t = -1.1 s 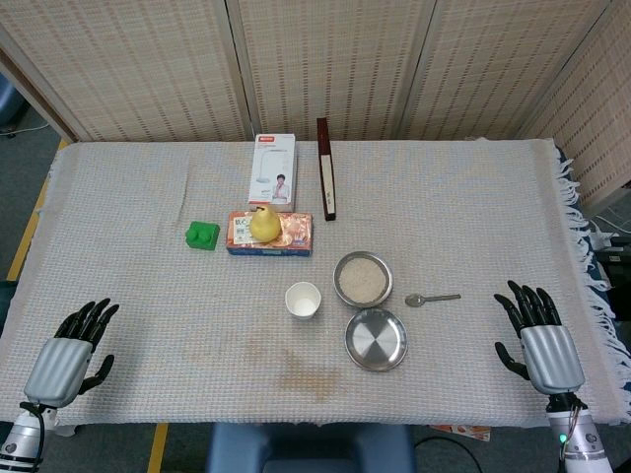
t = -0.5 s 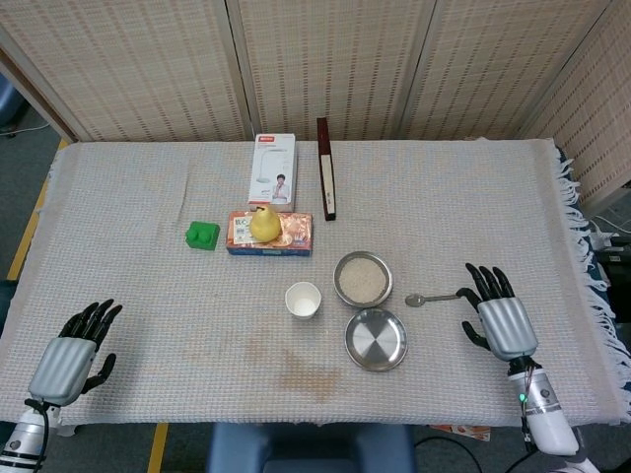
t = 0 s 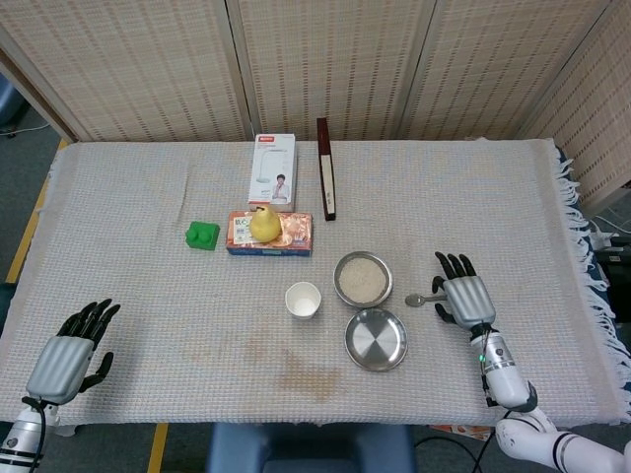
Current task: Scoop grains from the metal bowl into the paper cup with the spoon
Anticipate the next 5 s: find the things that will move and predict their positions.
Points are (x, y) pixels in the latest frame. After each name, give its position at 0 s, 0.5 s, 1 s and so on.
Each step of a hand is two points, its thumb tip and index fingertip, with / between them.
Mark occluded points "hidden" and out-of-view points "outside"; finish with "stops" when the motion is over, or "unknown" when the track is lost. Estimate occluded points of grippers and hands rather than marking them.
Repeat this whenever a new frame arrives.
small metal spoon: (432, 299) (432, 299) (432, 299) (434, 299) (431, 287) (417, 264) (398, 251) (383, 258) (377, 266) stops
right robot hand: (437, 305)/(434, 291) (431, 304)/(429, 294) (430, 304)/(429, 295) (432, 303)/(431, 295) (429, 292)/(428, 284) (414, 268)/(411, 260) (393, 256)/(389, 247) (381, 262)/(377, 254) (375, 270)/(371, 262) stops

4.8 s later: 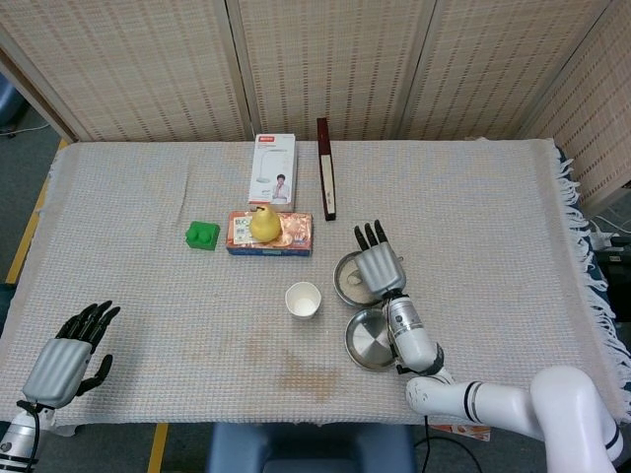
small metal spoon: (375, 270) (375, 271) (354, 270) (337, 274) (326, 279) (321, 282) (319, 284) (313, 286) (312, 288) (336, 284) (378, 312)
right robot hand: (374, 274)/(370, 266) (374, 275)/(371, 267) (354, 275)/(351, 266) (337, 279)/(333, 270) (326, 284)/(322, 275) (322, 286)/(318, 278) (322, 286)/(317, 280) (319, 286)/(314, 281) (317, 287)/(312, 283) (338, 287)/(333, 280) (379, 317)/(375, 307)

